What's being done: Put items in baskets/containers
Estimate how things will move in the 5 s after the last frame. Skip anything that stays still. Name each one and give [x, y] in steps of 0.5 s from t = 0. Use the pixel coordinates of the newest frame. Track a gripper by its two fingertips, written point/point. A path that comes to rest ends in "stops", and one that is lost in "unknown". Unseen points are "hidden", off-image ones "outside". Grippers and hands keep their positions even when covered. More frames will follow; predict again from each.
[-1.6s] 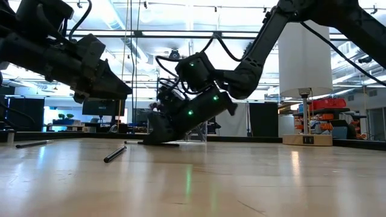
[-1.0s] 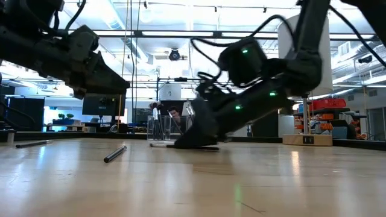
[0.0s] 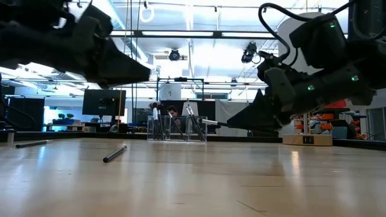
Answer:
black makeup brush with silver ferrule: [239, 127] [227, 83] [216, 39] [216, 40] [215, 45] [189, 63] [168, 80] [169, 96] [171, 111] [171, 119] [171, 121]
robot's left gripper: [148, 78]/[149, 72] [161, 94]/[160, 88] [204, 54]/[205, 45] [207, 32]/[207, 21] [208, 28]/[208, 27] [182, 56]/[182, 55] [172, 74]/[173, 74] [178, 98]/[179, 97] [176, 104]/[178, 103] [177, 95]/[182, 92] [158, 96]/[158, 96]
robot's right gripper: [228, 124]/[228, 124] [221, 101]/[221, 101] [213, 35]/[213, 36] [213, 37]/[213, 37] [213, 44]/[212, 47] [242, 96]/[241, 102] [236, 90]/[236, 95] [235, 88]/[234, 94] [235, 88]/[234, 94] [235, 88]/[234, 94] [224, 79]/[224, 85]

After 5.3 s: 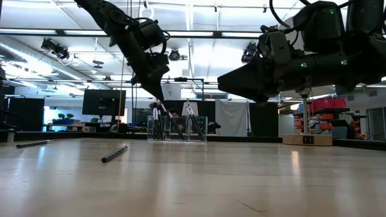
long black fine-tipped makeup brush: [34, 144] [34, 144] [34, 144] [34, 144] [34, 144] [34, 144] [34, 144] [34, 144] [37, 144] [51, 145] [53, 146]
robot's left gripper: [162, 99]/[162, 99] [164, 90]/[164, 90] [164, 105]/[164, 105] [168, 83]/[168, 83] [141, 71]/[141, 71] [91, 110]/[92, 110] [45, 118]/[63, 120] [42, 143]/[56, 145] [60, 147]/[60, 147] [79, 142]/[80, 142] [108, 129]/[109, 128]
robot's right gripper: [218, 81]/[219, 87] [219, 84]/[219, 91] [219, 84]/[219, 91] [219, 85]/[219, 92] [219, 86]/[220, 92] [220, 92]/[221, 98] [221, 94]/[221, 98] [221, 96]/[221, 100] [221, 96]/[221, 100] [220, 92]/[220, 97] [221, 91]/[220, 96]

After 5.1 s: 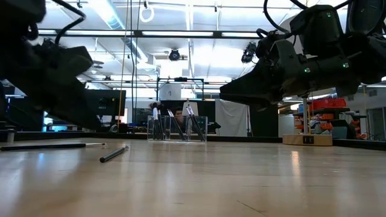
long black fine-tipped makeup brush: [52, 146] [53, 146] [54, 146] [54, 146] [57, 145] [59, 145] stops
robot's left gripper: [99, 127]/[102, 126] [74, 139]/[79, 141] [72, 151]/[74, 151] [74, 150]/[74, 149] [85, 132]/[85, 132] [87, 135]/[88, 134] [85, 136]/[91, 134] [74, 137]/[80, 138] [79, 143]/[82, 143] [74, 148]/[74, 149] [78, 150]/[78, 151]

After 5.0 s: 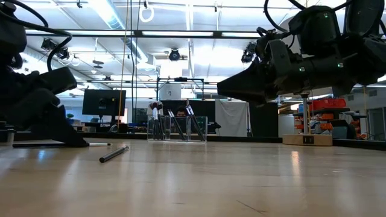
long black fine-tipped makeup brush: [62, 145] [62, 145] [81, 113] [107, 72] [109, 67] [107, 64] [161, 88] [214, 112] [266, 136] [281, 145] [278, 144]
robot's left gripper: [78, 150]/[78, 151] [78, 153]/[78, 154] [94, 125]/[94, 125] [130, 67]/[129, 66] [133, 60]/[133, 59] [132, 59]/[132, 57] [132, 64]/[130, 57] [127, 99]/[120, 81] [128, 103]/[125, 90] [123, 103]/[117, 88] [125, 101]/[120, 87]
robot's right gripper: [218, 87]/[218, 92] [218, 86]/[218, 91] [216, 79]/[215, 86] [179, 79]/[180, 83] [133, 54]/[138, 62] [135, 54]/[135, 54] [134, 57]/[134, 57] [162, 81]/[162, 81] [211, 57]/[211, 57] [264, 116]/[264, 116] [263, 141]/[269, 138]

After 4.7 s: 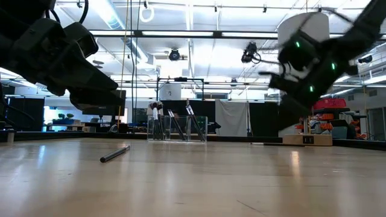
long black fine-tipped makeup brush: [277, 145] [278, 144] [279, 144] [278, 144] [276, 143] [268, 143] [268, 143] [268, 143] [268, 143] [267, 144] [277, 148]
robot's right gripper: [268, 133]/[270, 130] [260, 140]/[267, 138] [264, 147]/[270, 145] [265, 129]/[266, 129] [270, 137]/[270, 137] [265, 143]/[265, 143] [262, 121]/[262, 121] [262, 132]/[273, 129] [267, 145]/[274, 143] [268, 150]/[269, 149] [290, 151]/[290, 151]

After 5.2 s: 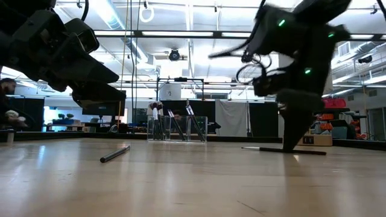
long black fine-tipped makeup brush: [284, 151] [275, 151] [275, 151] [275, 151] [275, 151] [265, 126] [241, 66] [234, 46] stops
robot's left gripper: [125, 97]/[118, 79] [126, 97]/[118, 80] [126, 97]/[118, 80] [126, 97]/[119, 80] [126, 96]/[120, 80] [144, 68]/[136, 50] [158, 51]/[151, 32] [198, 45]/[199, 25] [203, 30]/[203, 15] [204, 22]/[204, 16] [204, 16]/[204, 16]
robot's right gripper: [292, 156]/[292, 156] [281, 156]/[281, 155] [253, 145]/[252, 142] [257, 163]/[259, 161] [254, 165]/[255, 165] [229, 120]/[229, 120] [217, 48]/[217, 48] [211, 24]/[211, 25] [212, 22]/[212, 23] [212, 23]/[212, 23] [212, 27]/[211, 29]

